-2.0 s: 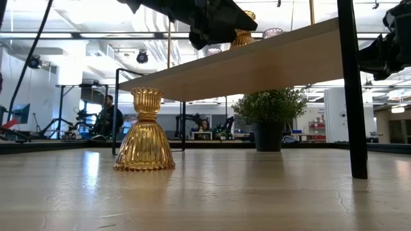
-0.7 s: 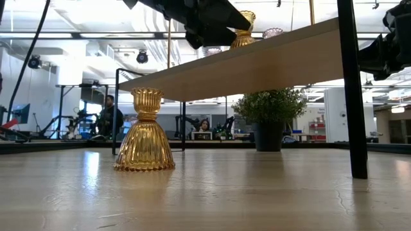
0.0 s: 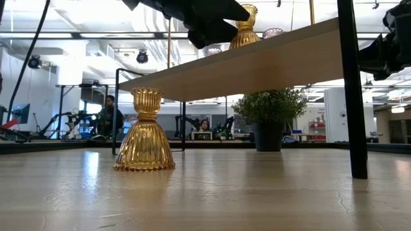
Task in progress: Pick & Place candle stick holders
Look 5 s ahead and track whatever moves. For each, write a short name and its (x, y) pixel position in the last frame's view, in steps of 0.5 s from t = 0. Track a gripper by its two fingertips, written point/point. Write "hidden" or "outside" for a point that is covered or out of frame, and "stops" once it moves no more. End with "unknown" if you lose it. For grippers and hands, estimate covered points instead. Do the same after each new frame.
robot's left gripper: (240, 36)/(241, 18) (244, 37)/(242, 15) (248, 29)/(244, 5) (236, 37)/(232, 17) (191, 26)/(181, 5) (100, 5)/outside outside outside outside outside outside

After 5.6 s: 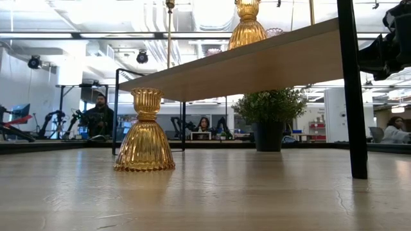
slim brass candlestick holder: hidden hidden hidden hidden hidden hidden hidden (24, 30) (89, 23) (153, 19) (182, 22)
robot's left gripper: outside outside outside outside outside outside outside outside outside (166, 0)/outside (185, 18)/(186, 17)

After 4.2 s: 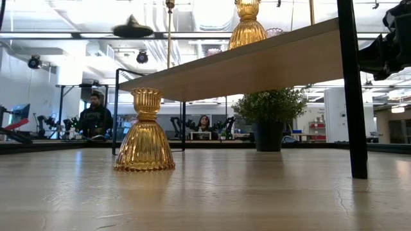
slim brass candlestick holder: (132, 18) (167, 19) (190, 25) (207, 30) (213, 32) stops
robot's left gripper: outside (175, 5)/(175, 4) (195, 20)/(195, 19) (213, 30)/(213, 29) (217, 35)/(218, 34) (217, 37)/(218, 37) (219, 36)/(220, 36) (218, 43)/(220, 41) (217, 46)/(222, 41) (210, 50)/(218, 41) (198, 44)/(205, 34)

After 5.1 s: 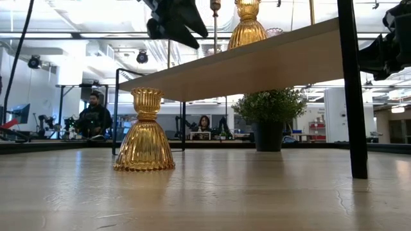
robot's left gripper: (194, 44)/(202, 34) (188, 37)/(195, 24) (177, 15)/outside outside outside (111, 42)/(106, 36) (104, 63)/(81, 49) (92, 91)/(65, 81) (108, 121)/(83, 120) (148, 124)/(125, 122) (168, 122)/(150, 120)

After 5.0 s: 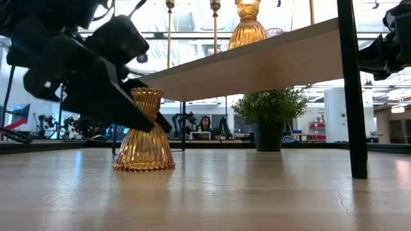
amber ribbed glass candlestick holder: (145, 130) (145, 129) (145, 127) (145, 126) (145, 88) (146, 49) (153, 38) (164, 44) (175, 51) (180, 54) (180, 54)
robot's left gripper: (168, 122)/(150, 120) (169, 121)/(154, 113) (166, 128)/(153, 122) (167, 119)/(161, 116) (156, 68)/(149, 57) (146, 22)/(145, 14) (166, 44)/(168, 39) (184, 54)/(187, 51) (188, 55)/(190, 51) (187, 57)/(191, 52) (178, 55)/(182, 49)

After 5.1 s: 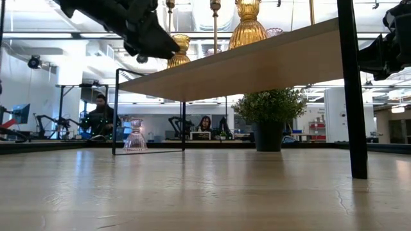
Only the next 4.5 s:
robot's left gripper: (173, 54)/(177, 48) (139, 48)/(132, 31) (159, 0)/outside (215, 3)/outside outside (237, 1)/(237, 1) (238, 2)/(238, 2) (248, 13)/(248, 13) (247, 19)/(247, 19) (247, 17)/(247, 17)

